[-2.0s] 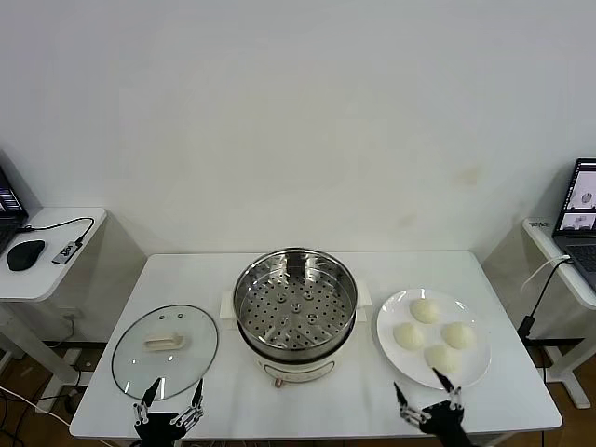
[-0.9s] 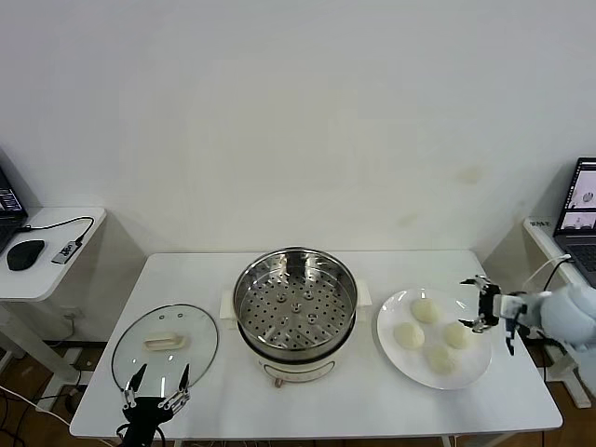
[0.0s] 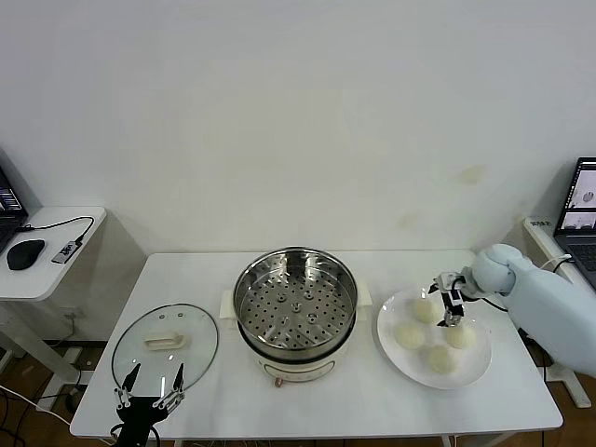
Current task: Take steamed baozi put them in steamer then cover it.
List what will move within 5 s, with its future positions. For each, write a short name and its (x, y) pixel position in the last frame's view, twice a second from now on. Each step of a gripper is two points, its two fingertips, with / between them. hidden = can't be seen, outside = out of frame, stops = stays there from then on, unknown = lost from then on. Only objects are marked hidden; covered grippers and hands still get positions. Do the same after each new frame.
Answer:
white baozi: (425, 310) (425, 310) (424, 306) (418, 282) (372, 242) (312, 251) (296, 269) (291, 277) stops
robot's left gripper: (141, 363)/(183, 362) (141, 362)/(183, 362) (140, 360)/(182, 361) (148, 353)/(189, 354) (149, 346)/(190, 347) (147, 341)/(187, 340) (144, 339)/(185, 338) stops
robot's right gripper: (429, 293)/(436, 324) (427, 299)/(432, 323) (428, 299)/(432, 317) (412, 256)/(417, 276) (345, 227)/(356, 248) (290, 257)/(309, 270) (282, 271)/(303, 279) (280, 269)/(311, 278) (299, 245)/(326, 268) (381, 258)/(398, 293) (424, 297)/(437, 332)

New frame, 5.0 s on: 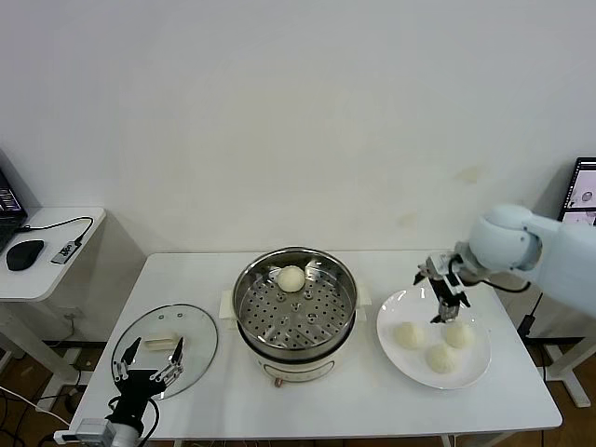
white baozi: (409, 335) (409, 335) (409, 335) (409, 335) (409, 316) (410, 284) (349, 259) (285, 284) (268, 299) (262, 307) (263, 307)
robot's right gripper: (424, 297)/(437, 332) (423, 314)/(434, 348) (413, 322)/(422, 353) (410, 327)/(417, 351) (417, 314)/(422, 335) (401, 262)/(406, 286) (334, 251)/(337, 277) (283, 277)/(286, 302) (265, 287)/(268, 315) (282, 270)/(288, 305) (372, 278)/(386, 315)

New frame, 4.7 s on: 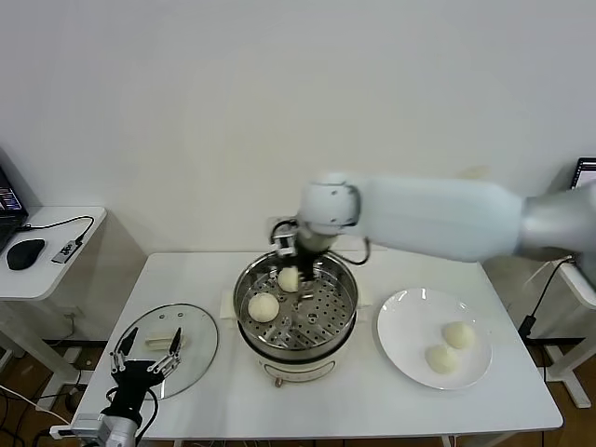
white baozi: (441, 359) (441, 359) (441, 359) (441, 359) (441, 358) (441, 356) (435, 315) (385, 267) (340, 283) (299, 316) (298, 330)
robot's left gripper: (139, 327)/(181, 327) (143, 331)/(184, 332) (140, 331)/(182, 332) (133, 332)/(176, 333) (131, 332)/(174, 332) (132, 332)/(175, 333) (133, 329)/(176, 330) (132, 328)/(175, 329) (124, 327)/(168, 326) stops
robot's right gripper: (313, 265)/(323, 301) (405, 291)/(422, 328) (449, 327)/(466, 365) (450, 342)/(465, 378) (445, 344)/(455, 377) (441, 346)/(448, 369) (434, 298)/(440, 320) (376, 246)/(385, 270) (311, 278)/(327, 299) (288, 312)/(311, 325) (289, 329)/(314, 337)

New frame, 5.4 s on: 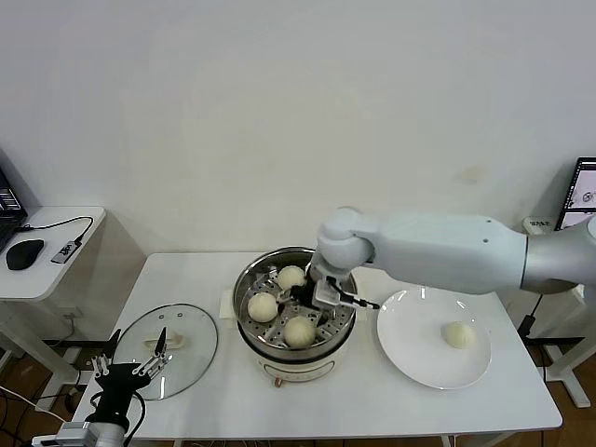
white baozi: (458, 334) (458, 334) (458, 334) (458, 334) (458, 334) (459, 334) (458, 323) (432, 288) (378, 265) (341, 283) (321, 295)
robot's left gripper: (121, 328)/(165, 326) (128, 328)/(172, 328) (135, 328)/(178, 329) (135, 331)/(179, 332) (130, 331)/(174, 332) (128, 331)/(172, 331) (127, 328)/(171, 329) (132, 324)/(176, 325) stops
robot's right gripper: (283, 309)/(318, 322) (331, 256)/(354, 286) (421, 272)/(433, 308) (460, 303)/(471, 338) (468, 316)/(477, 349) (462, 323)/(469, 351) (466, 319)/(472, 341) (435, 265)/(439, 289) (358, 247)/(360, 272) (328, 273)/(331, 298) (329, 284)/(331, 308)

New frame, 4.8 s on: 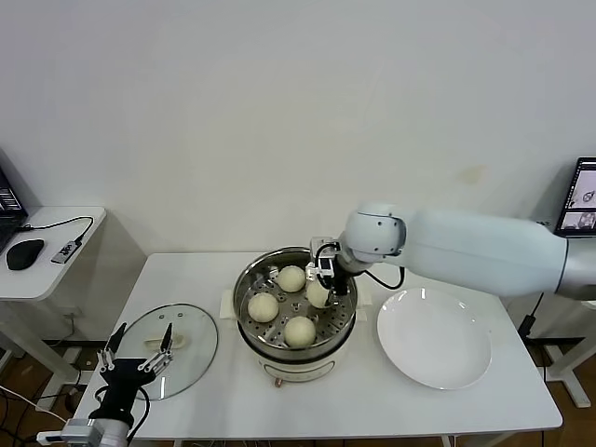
glass lid with cream handle: (165, 352) (165, 352) (165, 352) (165, 352) (165, 352) (165, 352) (165, 352) (165, 352) (165, 352) (164, 351) (153, 345)
robot's left gripper: (127, 322)/(171, 322) (127, 323)/(172, 323) (130, 322)/(174, 322) (136, 324)/(179, 323) (130, 328)/(174, 330) (101, 334)/(134, 354) (134, 324)/(147, 348) (155, 320)/(162, 343) (157, 308)/(163, 331) (159, 310)/(164, 326) (156, 314)/(157, 317)
robot's right gripper: (327, 282)/(329, 306) (328, 281)/(330, 311) (326, 263)/(327, 299) (331, 242)/(319, 279) (373, 224)/(341, 251) (487, 258)/(442, 268) (567, 295)/(514, 294) (588, 311)/(532, 306) (589, 317)/(533, 312) (584, 319)/(529, 315) (577, 317)/(523, 314)

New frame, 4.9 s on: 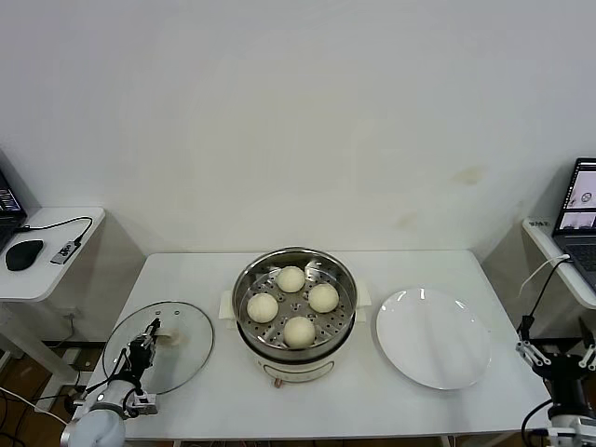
glass lid with cream handle: (158, 348) (134, 332) (163, 306) (204, 288) (256, 285) (285, 290) (293, 294) stops
robot's left gripper: (159, 315)/(160, 320) (132, 298)/(133, 300) (125, 258)/(127, 261) (200, 250)/(201, 253) (254, 247)/(255, 250) (284, 250)/(284, 252) (292, 256)/(292, 258) (295, 256)/(295, 258) (297, 261)/(297, 263) (296, 261)/(297, 266) (285, 258)/(290, 280)
robot's right gripper: (580, 318)/(525, 315) (563, 315)/(510, 315) (540, 318)/(490, 319) (519, 322)/(472, 324) (504, 326)/(459, 331) (496, 327)/(453, 332) (494, 329)/(451, 335) (489, 330)/(447, 336) (487, 330)/(445, 336) (484, 330)/(443, 337) (482, 333)/(441, 339)

